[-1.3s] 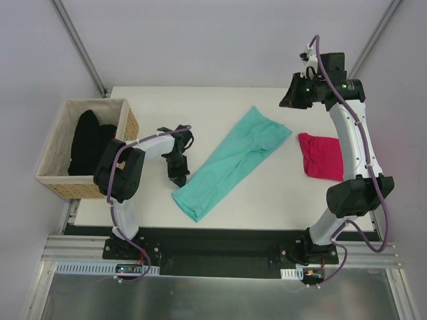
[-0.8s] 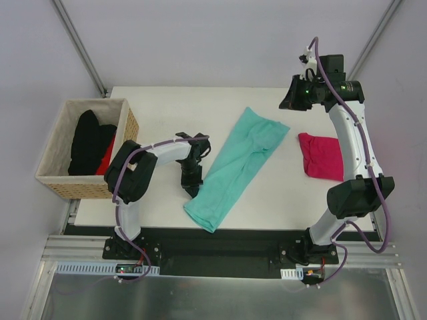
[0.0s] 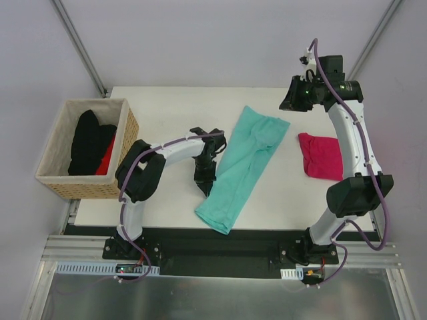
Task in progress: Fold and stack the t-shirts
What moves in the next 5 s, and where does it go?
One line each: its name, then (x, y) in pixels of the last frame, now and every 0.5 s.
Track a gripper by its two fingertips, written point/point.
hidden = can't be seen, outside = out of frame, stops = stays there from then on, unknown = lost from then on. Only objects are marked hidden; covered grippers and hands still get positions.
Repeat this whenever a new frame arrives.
teal t-shirt: (242, 167) (242, 167) (242, 167) (242, 167) (242, 167) (242, 167) (242, 167) (235, 167) (229, 170) (224, 173) (224, 173)
robot's left gripper: (207, 195)/(209, 195) (202, 167)/(203, 167) (195, 151)/(197, 151) (192, 149)/(194, 149) (191, 150)/(192, 150) (187, 152)/(189, 151) (186, 153)/(187, 153) (181, 157)/(182, 157) (177, 158)/(179, 158) (177, 161)/(178, 161) (180, 156)/(182, 156)
robot's right gripper: (280, 108)/(283, 108) (282, 116)/(282, 116) (281, 122)/(281, 122) (292, 129)/(292, 129) (296, 137)/(296, 137) (293, 136)/(293, 136) (285, 134)/(285, 134) (268, 129)/(268, 129) (247, 128)/(248, 128) (269, 108)/(276, 112) (253, 132)/(253, 132)

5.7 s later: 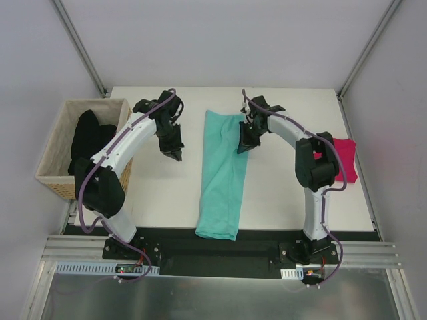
teal t-shirt: (224, 173) (224, 173) (224, 173) (224, 170) (224, 164) (225, 159) (230, 151) stops
robot's left gripper: (180, 159)/(181, 159) (179, 162)/(180, 162) (179, 158)/(181, 158) (177, 140)/(179, 140) (175, 140)/(177, 139) (174, 140)/(176, 139) (173, 140)/(175, 140) (175, 145)/(177, 144) (175, 175)/(181, 174) (190, 177)/(196, 177) (201, 186)/(206, 186)
robot's right gripper: (238, 152)/(238, 152) (230, 161)/(230, 161) (229, 161)/(229, 161) (226, 167)/(226, 167) (228, 162)/(228, 162) (228, 151)/(228, 151) (229, 141)/(233, 142) (234, 124)/(239, 125) (244, 157)/(250, 158) (250, 177)/(261, 180) (255, 195)/(269, 198)

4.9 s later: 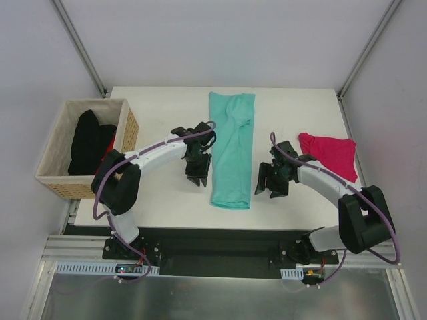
robot's left gripper: (201, 185)/(206, 185) (205, 193)/(213, 194) (206, 200)/(214, 201) (208, 199)/(216, 200) (210, 199)/(216, 200) (212, 202)/(216, 202) (215, 204)/(215, 204) (219, 194)/(219, 194) (217, 186)/(218, 186) (211, 188)/(211, 188) (211, 190)/(212, 190)
robot's right gripper: (255, 193)/(269, 196) (252, 197)/(266, 200) (247, 201)/(260, 202) (243, 202)/(256, 203) (241, 203)/(251, 204) (243, 204)/(248, 205) (246, 205)/(246, 205) (244, 196)/(244, 196) (246, 193)/(247, 193) (248, 188)/(249, 188) (249, 188)/(249, 188)

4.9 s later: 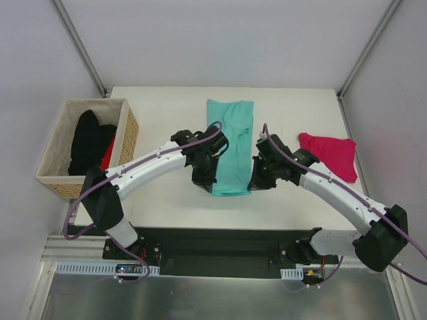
teal t-shirt: (231, 147) (230, 143) (230, 140) (230, 139) (231, 136) (232, 134) (232, 129) (234, 123) stops
robot's left gripper: (211, 191)/(211, 191) (214, 177)/(214, 177) (210, 158)/(211, 158) (214, 150)/(215, 150) (212, 139)/(212, 139) (214, 145)/(214, 145) (207, 140)/(213, 139) (205, 147)/(211, 146) (201, 147)/(207, 147) (199, 150)/(206, 149) (199, 145)/(206, 145)
robot's right gripper: (249, 189)/(249, 189) (244, 177)/(244, 177) (245, 164)/(245, 164) (245, 153)/(245, 153) (247, 140)/(247, 140) (248, 144)/(248, 144) (245, 136)/(246, 136) (246, 128)/(246, 128) (243, 118)/(251, 119) (253, 129)/(257, 129) (242, 114)/(243, 114)

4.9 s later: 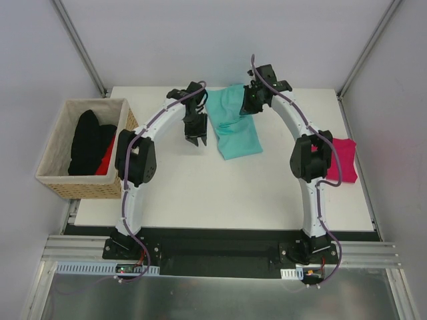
robot's right gripper: (241, 114)/(241, 114) (234, 125)/(234, 125) (229, 130)/(232, 130) (228, 125)/(232, 126) (243, 113)/(248, 115) (253, 108)/(258, 110) (258, 132)/(264, 134) (259, 150)/(265, 152) (259, 149)/(263, 151) (259, 152)/(259, 152) (246, 159)/(246, 159)

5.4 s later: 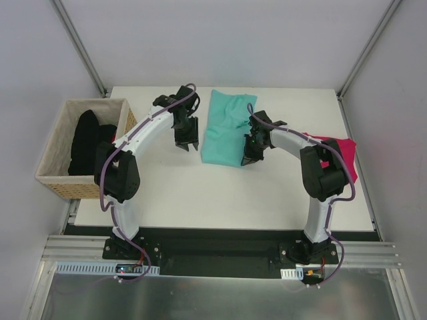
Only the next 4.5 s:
teal t-shirt: (229, 129) (230, 129) (230, 129) (230, 129) (229, 130) (227, 132) (226, 137) (223, 144) (218, 150) (217, 151)
robot's left gripper: (190, 149)/(197, 149) (195, 160)/(203, 160) (199, 163)/(206, 163) (206, 163)/(208, 162) (206, 164)/(207, 164) (205, 162)/(205, 162) (203, 169)/(204, 169) (202, 181)/(202, 181) (198, 189)/(199, 189) (199, 191)/(199, 191)
robot's right gripper: (242, 164)/(242, 164) (242, 165)/(242, 165) (242, 165)/(242, 165) (242, 165)/(242, 165) (241, 164)/(241, 164) (237, 167)/(237, 167) (232, 172)/(232, 172) (230, 183)/(230, 183) (227, 185)/(227, 185) (228, 187)/(228, 187)

